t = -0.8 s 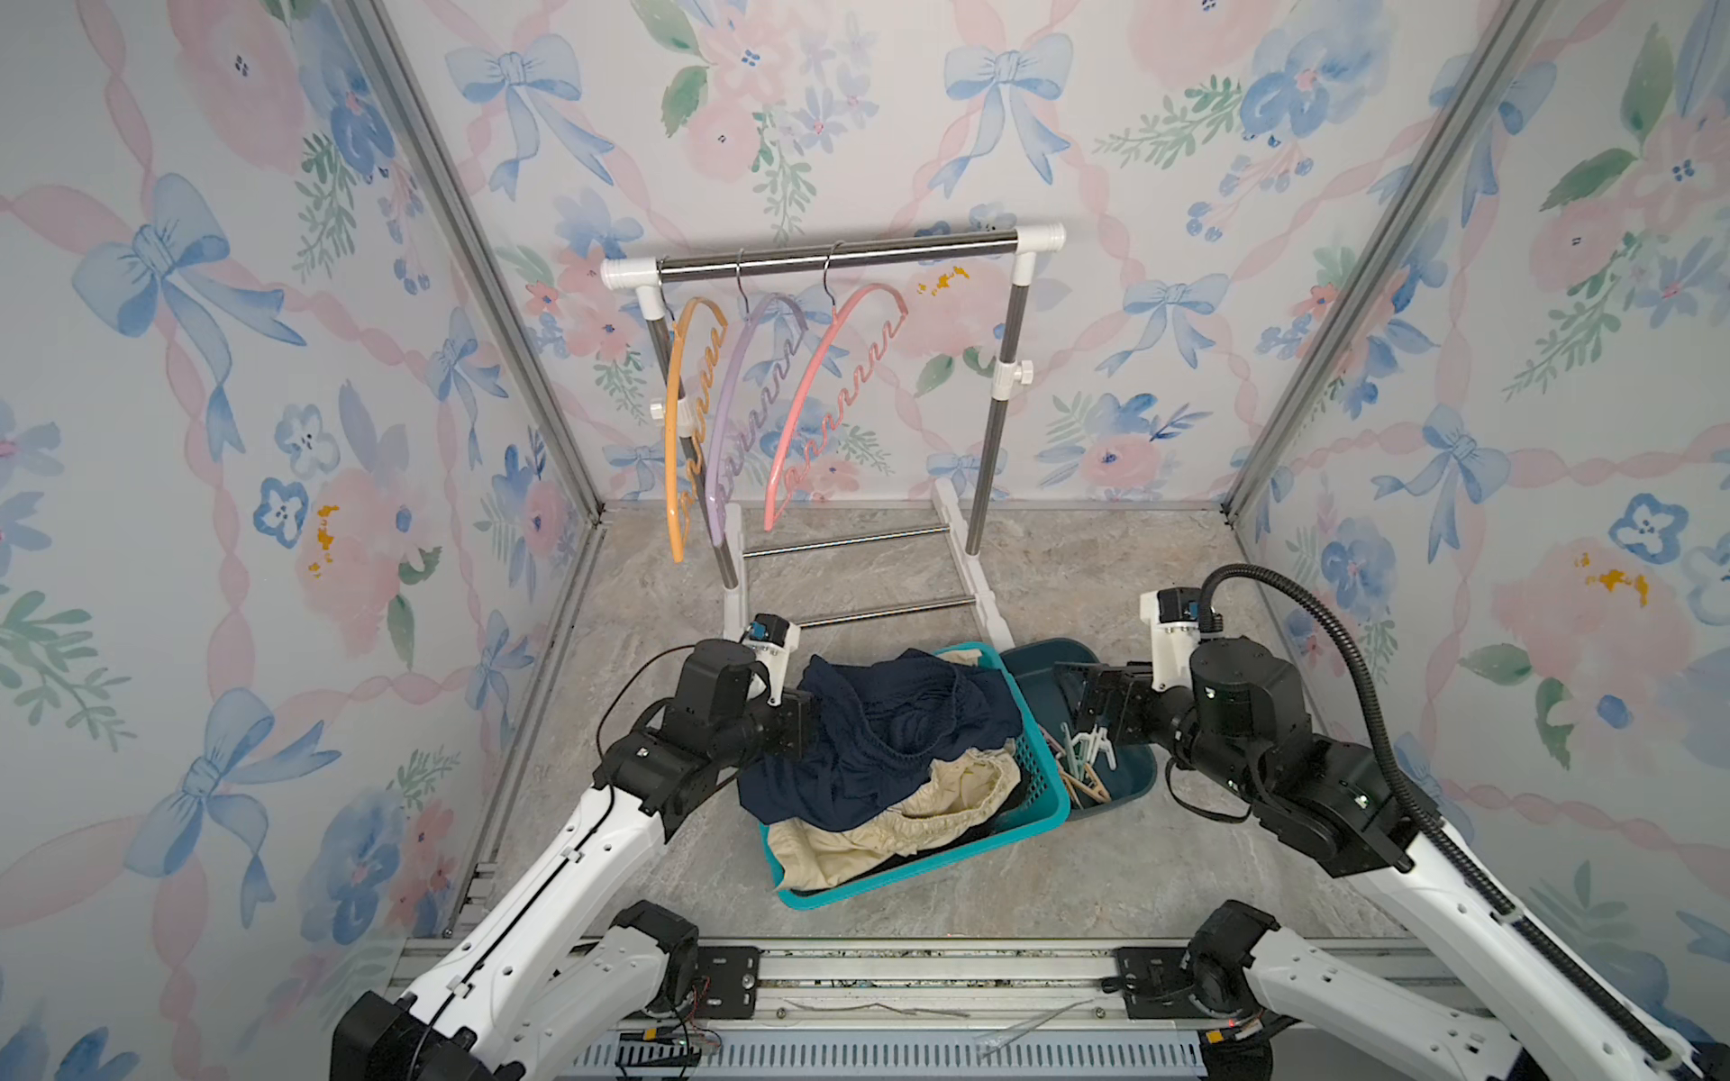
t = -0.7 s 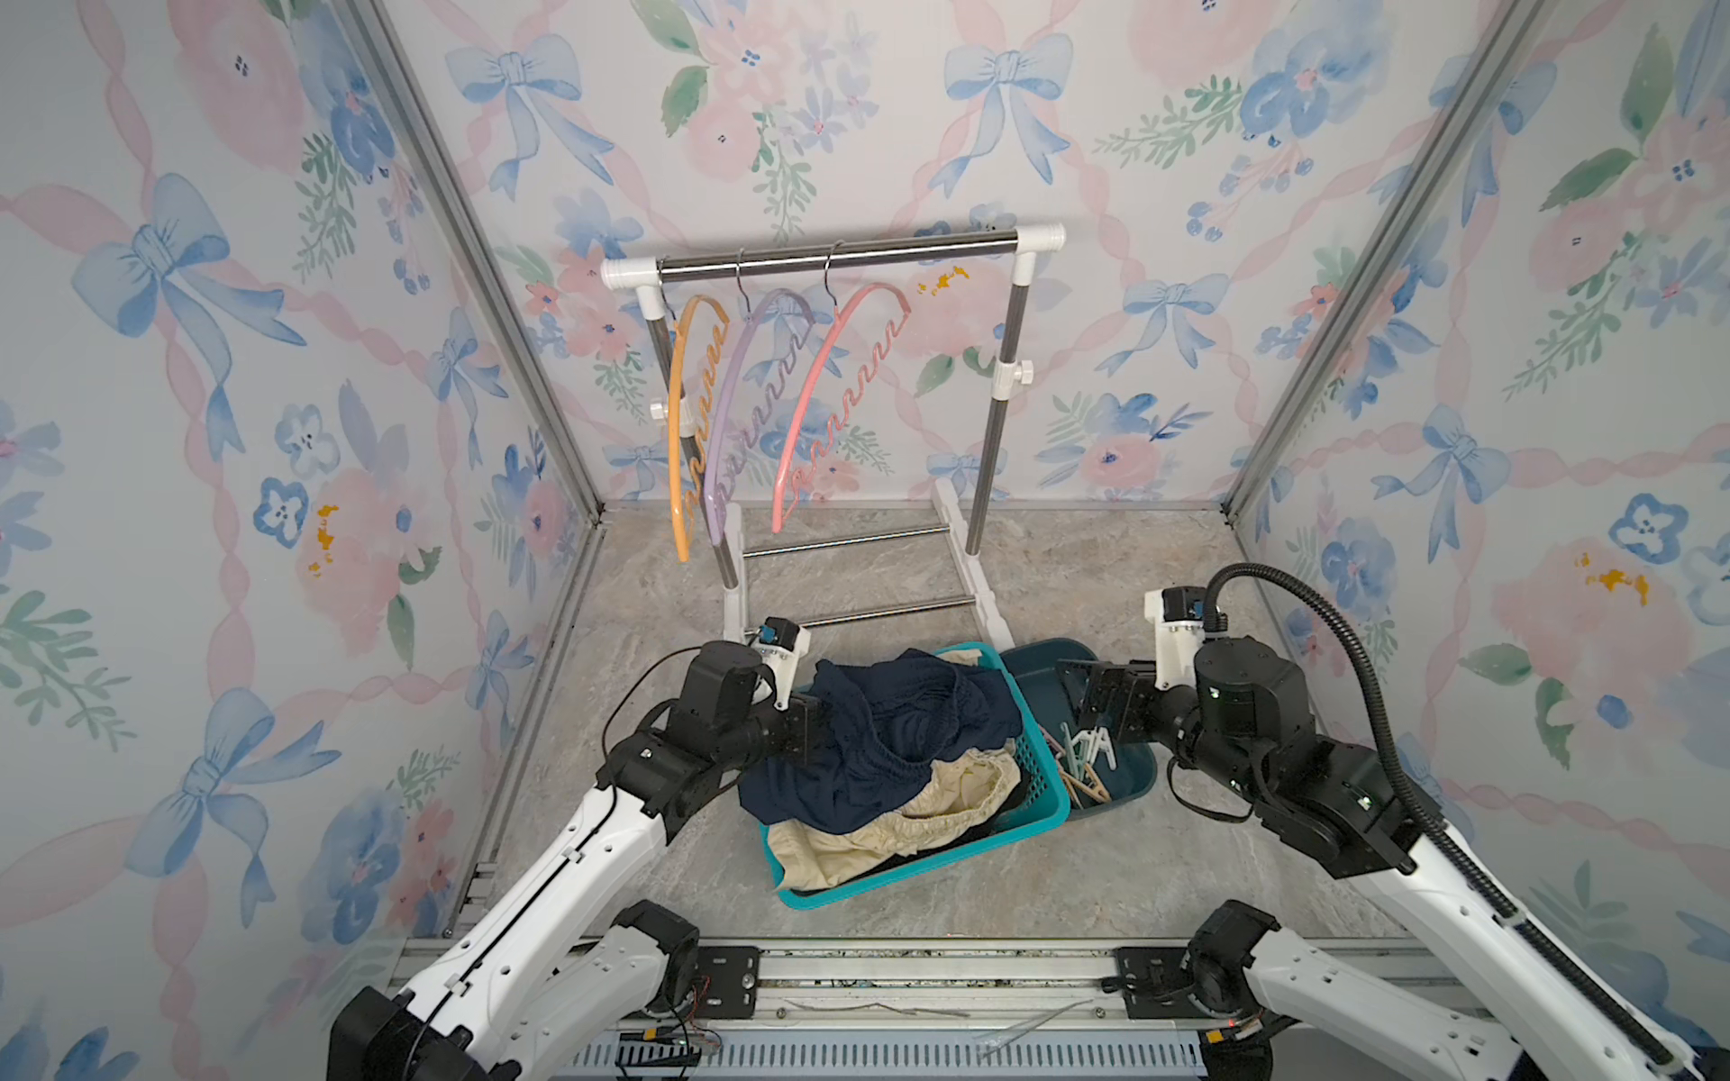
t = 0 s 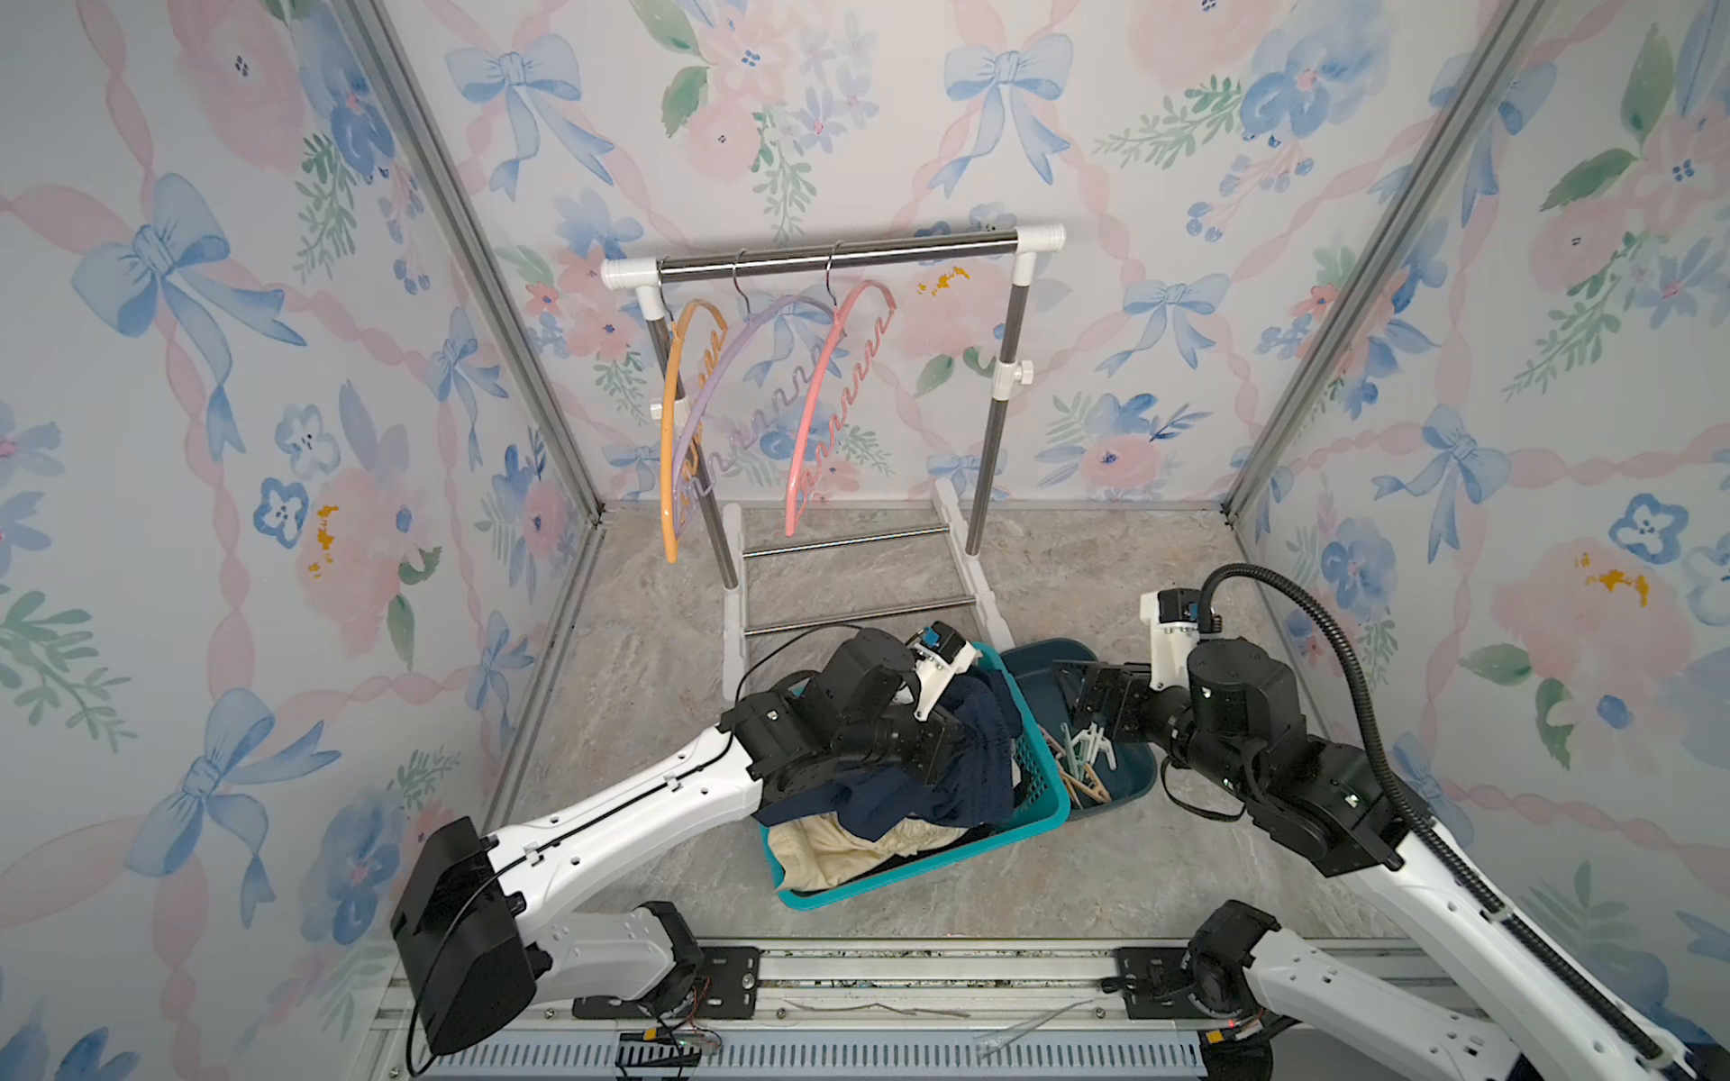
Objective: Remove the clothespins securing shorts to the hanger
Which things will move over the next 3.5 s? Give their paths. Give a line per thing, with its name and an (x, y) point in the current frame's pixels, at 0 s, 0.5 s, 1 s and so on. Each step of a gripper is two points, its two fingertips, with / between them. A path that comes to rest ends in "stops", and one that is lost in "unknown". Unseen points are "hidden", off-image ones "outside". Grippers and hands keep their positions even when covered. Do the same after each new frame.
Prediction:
robot's left gripper: (971, 736)/(972, 737) (929, 782)/(930, 783) (900, 746)/(942, 765) (797, 683)/(868, 701) (672, 694)/(745, 682) (652, 673)/(724, 664) (678, 645)/(748, 648) (669, 652)/(736, 651)
robot's right gripper: (1055, 666)/(1123, 667) (1052, 671)/(1119, 674) (1081, 664)/(1147, 672) (1133, 671)/(1207, 681) (1157, 674)/(1235, 688) (1151, 675)/(1224, 686) (1126, 663)/(1194, 668) (1109, 654)/(1172, 653)

